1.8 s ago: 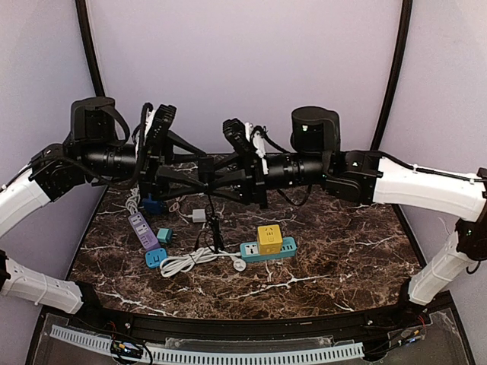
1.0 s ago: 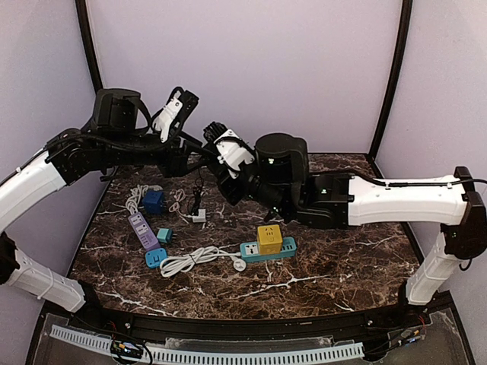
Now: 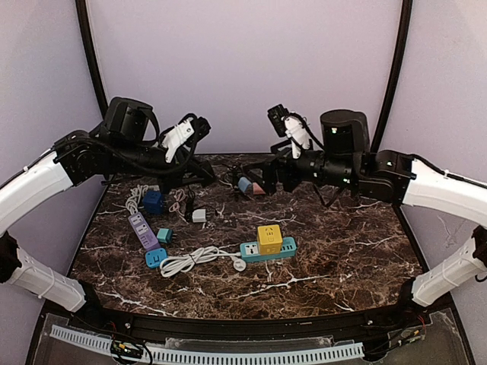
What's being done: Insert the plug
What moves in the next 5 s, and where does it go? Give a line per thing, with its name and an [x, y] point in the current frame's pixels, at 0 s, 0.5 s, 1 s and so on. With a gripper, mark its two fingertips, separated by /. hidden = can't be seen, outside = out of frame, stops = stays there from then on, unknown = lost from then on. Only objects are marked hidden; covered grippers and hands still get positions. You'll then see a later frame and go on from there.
black power adapter: [205, 174] [196, 192] [230, 223] [238, 230] [243, 236] [245, 241] [247, 242] [251, 244] [254, 246] stops
left gripper: [213, 173]/[208, 182] [203, 190]/[198, 200] [236, 221]/[231, 231] [243, 227]/[238, 236] [248, 233]/[243, 242] [249, 237]/[245, 247] [251, 238]/[248, 248] [256, 241]/[253, 250] [258, 242]/[255, 252] [253, 244]/[252, 253] [247, 245]/[248, 254]
right gripper: [243, 167]/[259, 186] [284, 189]/[288, 196] [289, 196]/[291, 201] [283, 201]/[293, 210] [279, 198]/[291, 208] [279, 198]/[290, 207] [283, 202]/[294, 211] [291, 208]/[302, 218] [296, 209]/[307, 220] stops

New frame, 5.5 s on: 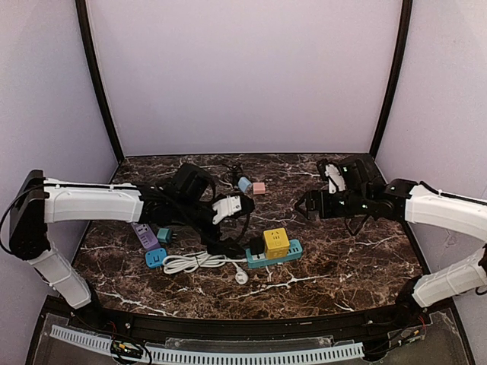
white charger with pink cable: hidden [199, 216] [199, 216] [199, 216] [199, 218] [200, 212] [205, 168] [209, 125] [212, 96] stops
left gripper: [241, 246]/[244, 255] [208, 206]/[204, 213] [198, 184]/[196, 188] [189, 199]/[188, 223] [197, 208]/[195, 226] [205, 208]/[202, 220] [209, 162]/[205, 176] [212, 117]/[208, 131] [214, 87]/[210, 102] stops
right gripper: [295, 206]/[307, 217] [271, 180]/[277, 190] [269, 168]/[275, 177] [268, 172]/[273, 180] [269, 176]/[274, 183] [266, 174]/[271, 180] [245, 146]/[250, 152] [223, 117]/[229, 123] [209, 99]/[215, 104] [207, 100]/[214, 104] [205, 105]/[213, 106]

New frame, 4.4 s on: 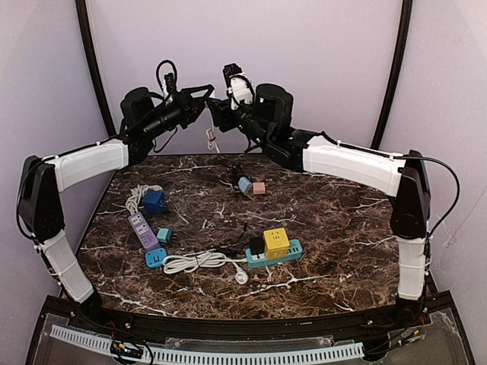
white charger with pink cable: [211, 96] [209, 97] [214, 102] [221, 117] [229, 132] [235, 147] [240, 152] [245, 157] [246, 155] [258, 166] [310, 203]
left gripper: [213, 87]/[208, 102] [212, 85]/[207, 102] [215, 92]/[211, 107] [220, 109]/[217, 124] [226, 126]/[223, 140] [230, 141]/[228, 156] [234, 147]/[233, 159] [238, 154]/[238, 162] [238, 153]/[238, 160] [243, 162]/[243, 179] [264, 234]/[261, 250]
right gripper: [208, 100]/[214, 104] [205, 104]/[212, 106] [208, 109]/[216, 108] [221, 120]/[223, 125] [233, 132]/[231, 142] [245, 143]/[237, 158] [249, 147]/[239, 163] [253, 151]/[242, 168] [254, 151]/[243, 163] [265, 159]/[256, 170] [313, 196]/[308, 205]

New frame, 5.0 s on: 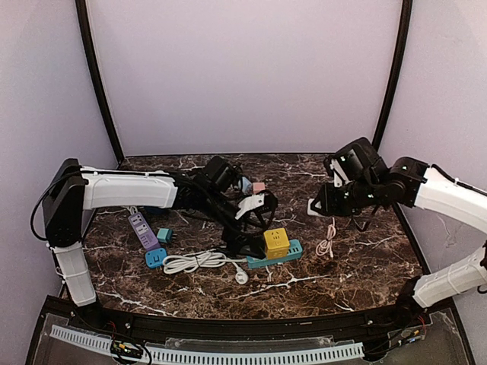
black power adapter: [257, 246] [257, 246] [256, 246] [256, 246] [257, 246] [259, 240] [260, 236] stops
white charger with pink cable: [315, 207] [308, 240] [300, 268] [289, 264] [291, 260] [291, 248] [289, 247] stops
teal power strip with white cord: [274, 254] [274, 254] [274, 255] [274, 255] [275, 255] [275, 246] [275, 242] stops
yellow cube socket: [276, 243] [276, 243] [275, 244] [275, 244] [276, 244] [276, 234] [277, 230] stops
left gripper: [266, 242]/[263, 257] [258, 243]/[255, 259] [252, 245]/[249, 262] [254, 249]/[253, 267] [263, 243]/[259, 257] [263, 236]/[260, 249] [263, 234]/[262, 250] [263, 237]/[263, 256] [267, 231]/[271, 247] [267, 226]/[274, 241] [267, 224]/[275, 239]
right gripper: [318, 200]/[313, 208] [312, 234]/[305, 243] [306, 264]/[297, 273] [295, 261]/[286, 269] [297, 257]/[287, 264] [296, 245]/[287, 253] [294, 244]/[285, 252] stops

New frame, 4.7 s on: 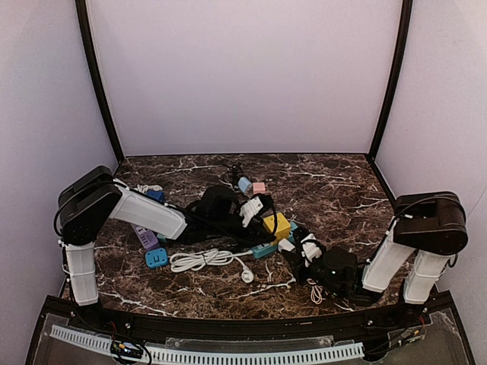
black power adapter: [261, 235] [261, 235] [262, 235] [261, 235] [261, 234] [261, 234] [260, 233] [258, 231] [254, 227] [255, 224] [260, 221]
white charger with pink cable: [286, 246] [287, 246] [288, 246] [287, 245] [286, 244] [287, 242] [286, 240] [283, 236] [278, 232] [277, 225] [279, 213]
teal power strip with white cord: [275, 240] [275, 240] [275, 240] [275, 239] [275, 238] [274, 238] [273, 237] [271, 235] [267, 231] [265, 228] [263, 224]
yellow cube socket: [277, 228] [277, 228] [278, 228] [277, 227] [277, 226] [276, 225] [275, 224] [272, 222] [268, 218] [264, 213] [260, 206]
left gripper: [267, 224]/[275, 239] [267, 224]/[275, 239] [268, 224]/[275, 240] [268, 224]/[275, 239] [267, 223]/[275, 238] [267, 222]/[274, 238] [266, 222]/[273, 237] [263, 219]/[271, 234] [260, 216]/[268, 230] [263, 222]/[270, 235] [275, 237]/[277, 250]
right gripper: [292, 243]/[282, 252] [293, 243]/[283, 251] [293, 243]/[284, 251] [292, 242]/[283, 250] [292, 240]/[282, 249] [292, 239]/[283, 247] [291, 237]/[282, 245] [288, 233]/[279, 242] [284, 229]/[275, 238] [283, 222]/[275, 230] [285, 211]/[278, 219]

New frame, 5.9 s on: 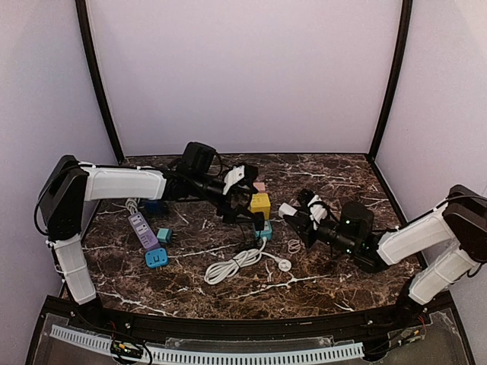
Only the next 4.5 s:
black power adapter: [259, 221] [259, 221] [256, 225] [252, 230] [244, 242] [241, 248] stops
white charger with pink cable: [287, 211] [293, 215] [292, 219] [291, 224] [281, 231] [272, 238] [272, 244] stops
teal power strip with white cord: [262, 224] [262, 224] [260, 227] [257, 232] [253, 242] [251, 247] stops
yellow cube socket: [260, 207] [260, 207] [259, 210] [257, 215] [253, 227] [252, 233] stops
left gripper: [256, 202]/[260, 220] [261, 197]/[261, 215] [260, 198]/[260, 215] [258, 202]/[257, 219] [255, 212]/[250, 231] [254, 218]/[247, 238] stops
right gripper: [294, 210]/[285, 217] [299, 213]/[290, 220] [299, 217]/[290, 225] [297, 221]/[288, 230] [287, 227]/[279, 237] [279, 233]/[271, 243] [279, 239]/[271, 249] stops

